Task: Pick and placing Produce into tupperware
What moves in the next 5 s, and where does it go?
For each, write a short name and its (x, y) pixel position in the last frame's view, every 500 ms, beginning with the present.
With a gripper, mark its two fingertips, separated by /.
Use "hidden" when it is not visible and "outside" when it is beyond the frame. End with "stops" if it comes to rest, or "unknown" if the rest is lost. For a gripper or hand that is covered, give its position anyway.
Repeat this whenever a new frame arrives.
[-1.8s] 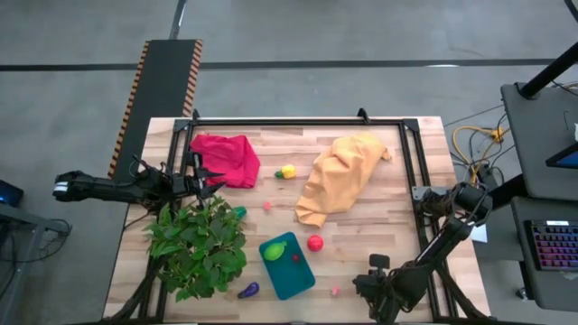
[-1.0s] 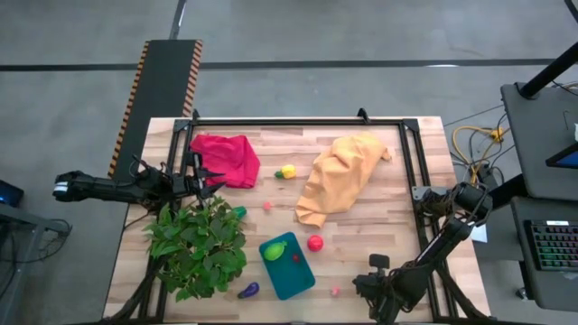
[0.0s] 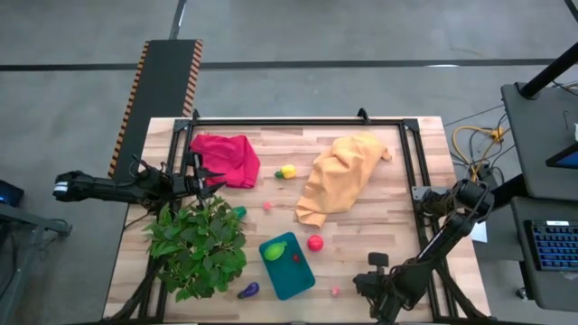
yellow toy banana: hidden hidden hidden hidden (306, 263) (298, 267) (293, 263) (287, 257) hidden hidden hidden
robot's right gripper: (365, 287)/(365, 285) (358, 285)/(357, 284) (341, 281)/(341, 280) (325, 274)/(324, 273) (307, 264)/(306, 263) (296, 267)/(296, 266) (289, 262)/(289, 262) (283, 257)/(283, 257) (283, 250)/(283, 249) stops

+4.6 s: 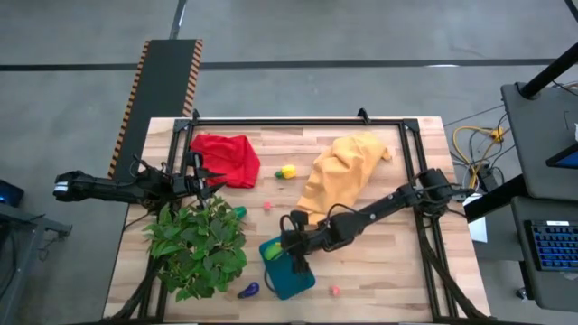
robot's right gripper: (282, 245)/(282, 245) (283, 245)/(283, 245) (283, 245)/(283, 245) (282, 246)/(282, 245) (282, 249)/(282, 241) (300, 254)/(300, 246) (334, 283)/(332, 275) (343, 293)/(340, 276) (338, 298)/(335, 280) (336, 299)/(333, 283) (334, 299)/(331, 284)

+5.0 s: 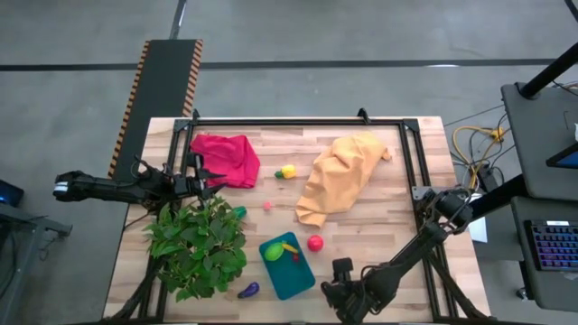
small pink toy fruit: hidden hidden hidden hidden hidden hidden (309, 272) (292, 257) (286, 246) hidden hidden
robot's right gripper: (334, 299)/(331, 284) (334, 296)/(332, 282) (335, 295)/(334, 286) (335, 293)/(334, 288) (337, 291)/(336, 286) (330, 289)/(330, 284) (310, 273)/(309, 269) (292, 255)/(291, 251) (286, 249)/(285, 245) (287, 245)/(287, 241) (289, 244)/(289, 240)

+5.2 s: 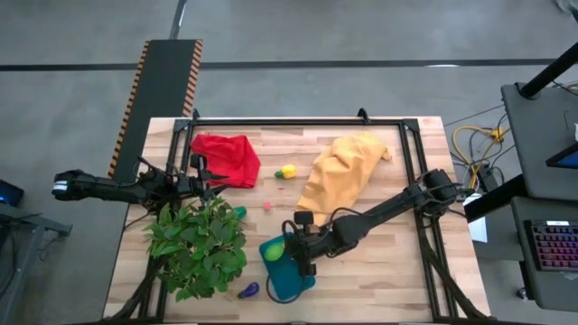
robot's right gripper: (289, 246)/(289, 242) (290, 249)/(289, 245) (290, 250)/(289, 246) (287, 245)/(286, 241) (287, 245)/(287, 241) (289, 245)/(288, 239) (289, 246)/(288, 238) (307, 238)/(307, 230) (329, 262)/(325, 250) (322, 258)/(318, 234) (321, 260)/(317, 238)

